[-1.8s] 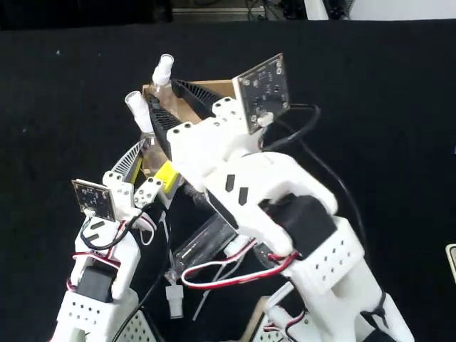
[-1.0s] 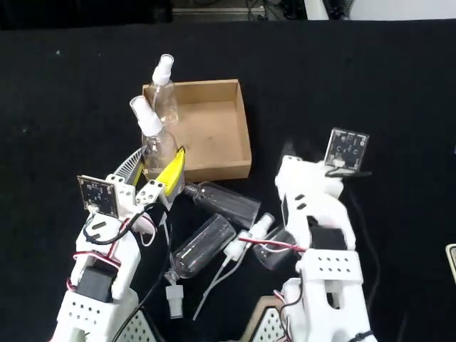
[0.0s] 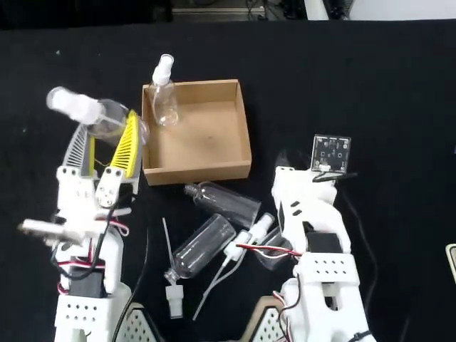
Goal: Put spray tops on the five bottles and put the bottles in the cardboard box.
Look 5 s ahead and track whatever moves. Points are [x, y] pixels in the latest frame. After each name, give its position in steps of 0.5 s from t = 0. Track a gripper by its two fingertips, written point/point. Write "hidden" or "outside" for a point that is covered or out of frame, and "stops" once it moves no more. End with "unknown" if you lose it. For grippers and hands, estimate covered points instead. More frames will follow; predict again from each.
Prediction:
clear bottle with spray top: [102, 117] [106, 105] [138, 96] [141, 99] [58, 107] hidden hidden hidden hidden hidden hidden
left gripper: [84, 121]/[133, 110] [91, 106]/[137, 98] [123, 95]/[164, 91] [127, 97]/[165, 94] [51, 106]/[77, 100] [0, 148]/[7, 134] [0, 172]/[0, 152] [0, 170]/[0, 148] [0, 158]/[0, 142] [0, 148]/[0, 137] [0, 150]/[1, 139]

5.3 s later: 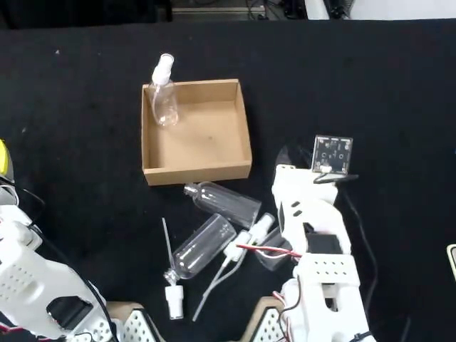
clear bottle with spray top: hidden hidden hidden hidden hidden [101, 100] [155, 98] [165, 108] [165, 113] [161, 111] [156, 109]
left gripper: [0, 150]/[1, 139] [0, 150]/[0, 138] [0, 150]/[0, 138] [0, 151]/[0, 139] [35, 123]/[55, 114] [80, 88]/[123, 83] [140, 88]/[177, 90] [152, 97]/[187, 99] [153, 100]/[185, 105] [149, 98]/[181, 103] [144, 97]/[177, 102]

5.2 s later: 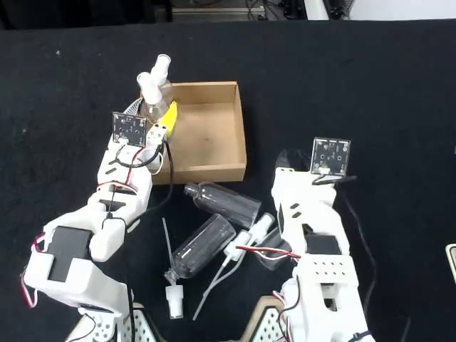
clear bottle with spray top: [155, 109] [156, 113] [157, 117] stops
clear plastic bottle: [202, 248] [202, 248] [202, 248] [202, 248] [202, 248] [202, 248] [201, 249] [195, 244] [156, 228] [48, 209] [42, 204]
left gripper: [142, 97]/[175, 101] [139, 99]/[177, 105] [136, 100]/[180, 108] [139, 129]/[183, 141] [151, 199]/[189, 218] [168, 241]/[200, 269] [187, 240]/[214, 270] [187, 233]/[210, 255] [152, 216]/[174, 241] [33, 195]/[67, 204] [28, 199]/[62, 182]
right gripper: [283, 150]/[298, 150] [283, 149]/[298, 149] [284, 148]/[299, 148] [286, 148]/[301, 148] [289, 148]/[304, 148] [294, 148]/[309, 148] [298, 148]/[313, 149] stops

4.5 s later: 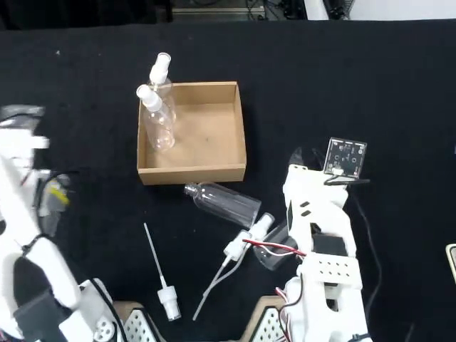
clear plastic bottle: [48, 209] [42, 204] [37, 201] [34, 207] [35, 225] [31, 217] [28, 208] [30, 210] [30, 213] stops
left gripper: [33, 195]/[67, 204] [28, 199]/[62, 182] [15, 195]/[46, 161] [0, 197]/[17, 165] [0, 205]/[7, 206] [5, 195]/[28, 230] [13, 190]/[48, 234] [21, 193]/[57, 230] [20, 196]/[52, 229] [17, 198]/[47, 226] [19, 197]/[51, 222]

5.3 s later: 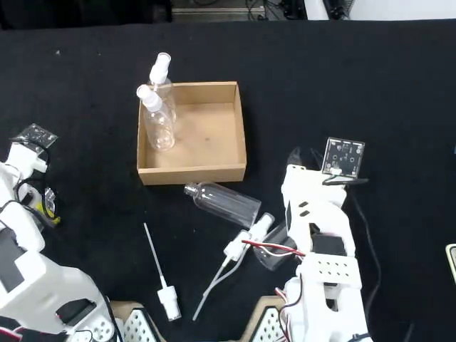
clear plastic bottle: [29, 215] [30, 215] [34, 217] [34, 217] [36, 217] [37, 213] [40, 204] [38, 199] [25, 202] stops
left gripper: [23, 195]/[59, 222] [23, 198]/[60, 231] [25, 199]/[63, 234] [27, 199]/[64, 230] [29, 202]/[66, 229] [25, 200]/[58, 212] [18, 193]/[46, 176] [14, 194]/[34, 169] [0, 201]/[13, 175] stops
right gripper: [296, 148]/[312, 149] [296, 148]/[312, 149] [296, 148]/[312, 149] [296, 148]/[312, 149] [296, 148]/[312, 149] [297, 149]/[313, 150] [279, 157]/[295, 154] [219, 200]/[233, 189] [171, 260]/[179, 243] [172, 274]/[179, 258] [173, 289]/[178, 273]

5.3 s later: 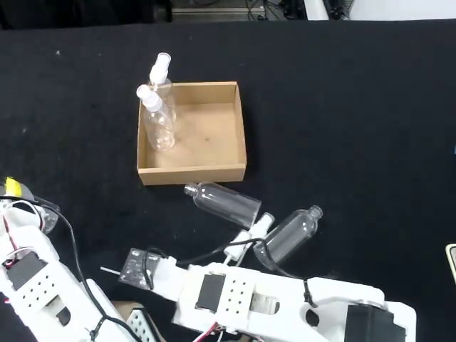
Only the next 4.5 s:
clear plastic bottle: [24, 204] [24, 204] [24, 204] [49, 202] [60, 196] stops
clear plastic bottle: [288, 239] [288, 239] [288, 239] [289, 240] [295, 246] stops
white spray top: [155, 284] [155, 283] hidden hidden [366, 166] [381, 132] [411, 104] hidden hidden hidden
white spray top: [247, 249] [247, 249] [249, 247] hidden [348, 202] [345, 186] [355, 185] stops
left gripper: [0, 204]/[9, 177] [0, 204]/[10, 178] [0, 204]/[10, 178] [30, 199]/[45, 174] [43, 193]/[59, 169] stops
right gripper: [173, 298]/[178, 282] [171, 296]/[175, 281] [175, 275]/[181, 261] [241, 192]/[253, 184] [335, 183]/[349, 186] [365, 147]/[378, 154] [393, 119]/[406, 127] [394, 138]/[407, 141] [388, 168]/[400, 164] [382, 198]/[393, 188]

